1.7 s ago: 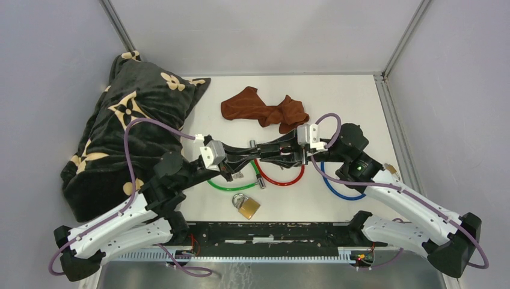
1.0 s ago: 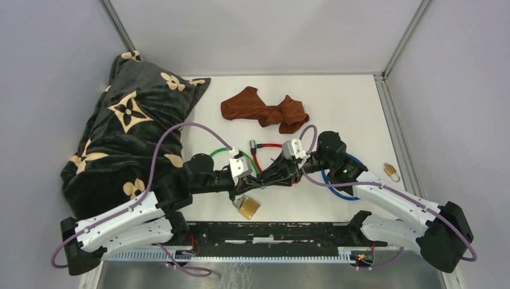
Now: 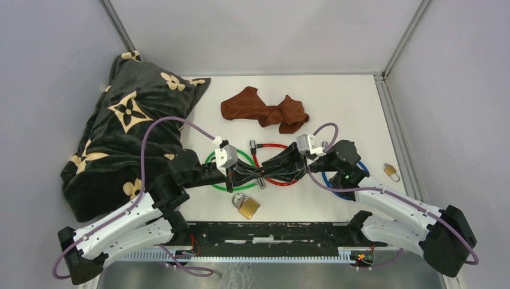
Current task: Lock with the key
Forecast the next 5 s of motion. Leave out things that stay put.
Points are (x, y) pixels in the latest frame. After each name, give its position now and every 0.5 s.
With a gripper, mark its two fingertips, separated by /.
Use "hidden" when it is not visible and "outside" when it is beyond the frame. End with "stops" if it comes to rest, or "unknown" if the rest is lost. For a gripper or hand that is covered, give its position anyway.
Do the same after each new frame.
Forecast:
robot's left gripper: (265, 174)/(265, 174) (263, 173)/(263, 173) (258, 181)/(258, 181) (264, 176)/(264, 176) (258, 168)/(261, 180) (246, 161)/(252, 178) (247, 159)/(251, 176) (250, 171)/(250, 172) (248, 171)/(248, 171) (250, 176)/(250, 176) (251, 177)/(251, 177)
robot's right gripper: (261, 175)/(260, 166) (259, 174)/(258, 164) (255, 180)/(255, 172) (268, 175)/(268, 165) (272, 170)/(272, 161) (273, 162)/(275, 153) (258, 174)/(258, 165) (255, 175)/(255, 165) (259, 184)/(260, 155) (264, 185)/(264, 160) (261, 184)/(260, 170)

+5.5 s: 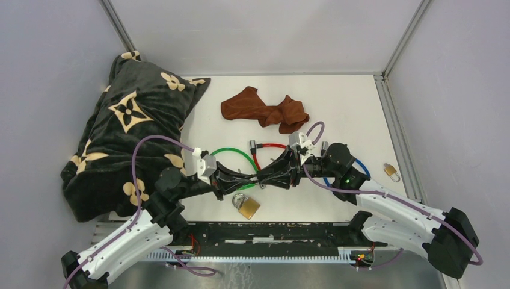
robot's left gripper: (251, 178)/(251, 178) (250, 171)/(254, 184) (255, 182)/(255, 183) (254, 185)/(254, 185) (254, 186)/(254, 186) (254, 187)/(254, 187) (254, 186)/(254, 186) (248, 171)/(252, 196) (240, 168)/(247, 190) (233, 171)/(237, 184) (234, 163)/(242, 190)
robot's right gripper: (261, 179)/(260, 171) (261, 179)/(262, 172) (260, 181)/(260, 174) (261, 191)/(261, 170) (260, 190)/(260, 171) (260, 190)/(261, 171) (259, 186)/(259, 178) (263, 182)/(263, 174) (265, 174)/(266, 166) (266, 169)/(267, 161) (267, 168)/(268, 160)

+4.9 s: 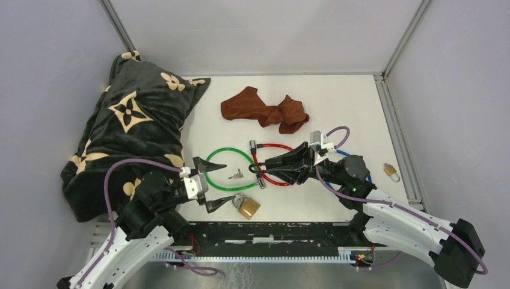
black padlock: (263, 167) (261, 168) (261, 168) (262, 165) (263, 160) (262, 151) (259, 149) (256, 145) (253, 138) (253, 141) (255, 155)
robot's left gripper: (228, 167)/(236, 194) (248, 165)/(251, 186) (253, 168)/(254, 176) (253, 171)/(253, 171) (253, 165)/(253, 165) (254, 158)/(254, 158) (253, 156)/(253, 156) (250, 149)/(250, 149) (248, 143)/(248, 143) (249, 145)/(249, 145) (252, 166)/(252, 166)
robot's right gripper: (267, 168)/(268, 160) (265, 168)/(266, 160) (264, 170)/(265, 161) (262, 170)/(262, 162) (259, 167)/(260, 158) (255, 158)/(256, 149) (251, 157)/(252, 148) (246, 151)/(247, 142) (242, 144)/(243, 135) (244, 146)/(244, 136) (248, 164)/(246, 154)

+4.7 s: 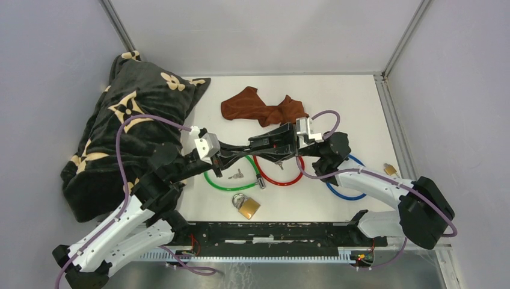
black padlock: (254, 146) (256, 161) (261, 159) (260, 157) (259, 156) (258, 162) (257, 169) (254, 167) (259, 156) (265, 145) (270, 141)
robot's left gripper: (252, 153)/(252, 153) (252, 170)/(252, 170) (256, 165)/(256, 165) (255, 161)/(255, 161) (255, 155)/(255, 155) (253, 170)/(253, 170) (250, 175)/(250, 175) (251, 174)/(251, 174) (247, 163)/(253, 184) (243, 159)/(251, 185) (232, 152)/(240, 176)
robot's right gripper: (246, 152)/(246, 142) (248, 167)/(247, 158) (252, 164)/(252, 155) (249, 160)/(249, 151) (246, 154)/(246, 145) (252, 165)/(252, 155) (251, 170)/(250, 161) (246, 167)/(247, 159) (246, 154)/(248, 146) (253, 146)/(256, 138) (262, 138)/(265, 131)

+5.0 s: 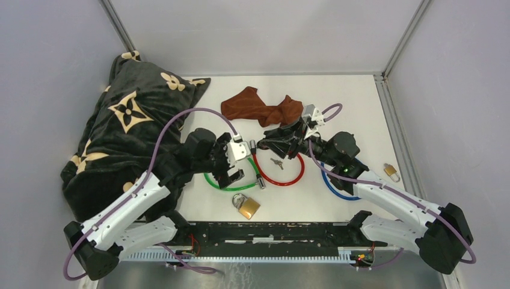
black padlock: (270, 141) (270, 136) (269, 132) (261, 142) (256, 147) (255, 152) (260, 169) (259, 172) (258, 173) (258, 174) (254, 172)
robot's left gripper: (232, 154)/(241, 177) (225, 149)/(236, 171) (248, 138)/(255, 158) (250, 140)/(252, 154) (251, 144)/(251, 153) (249, 151)/(249, 151) (248, 172)/(248, 172) (248, 178)/(248, 178) (249, 176)/(249, 176) (249, 174)/(250, 175) (246, 167)/(248, 180)
robot's right gripper: (262, 138)/(265, 131) (262, 134)/(265, 127) (263, 128)/(265, 120) (256, 140)/(257, 132) (250, 144)/(251, 136) (247, 149)/(248, 138) (265, 169)/(266, 141) (271, 185)/(270, 157) (263, 185)/(261, 163) (259, 176)/(259, 168) (260, 173)/(259, 166)

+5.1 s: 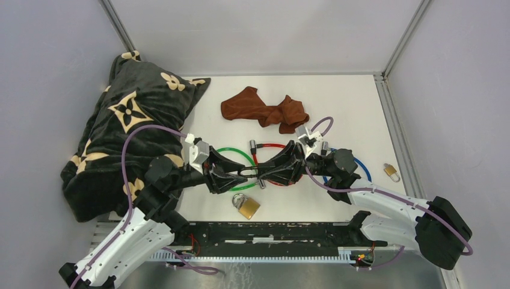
black padlock: (253, 172) (255, 171) (255, 169) (255, 168) (255, 165) (256, 162) (258, 161) (260, 161) stops
robot's left gripper: (246, 167)/(248, 177) (248, 170)/(248, 170) (249, 170)/(249, 170) (250, 166)/(250, 166) (251, 161)/(251, 161) (246, 155)/(251, 173) (225, 155)/(237, 176) (213, 157)/(225, 180) (242, 159)/(248, 178) (252, 158)/(253, 168) (254, 158)/(254, 167)
robot's right gripper: (260, 174)/(259, 166) (260, 175)/(259, 167) (259, 172)/(258, 164) (256, 167)/(255, 159) (256, 161)/(256, 153) (259, 163)/(258, 155) (266, 159)/(265, 151) stops

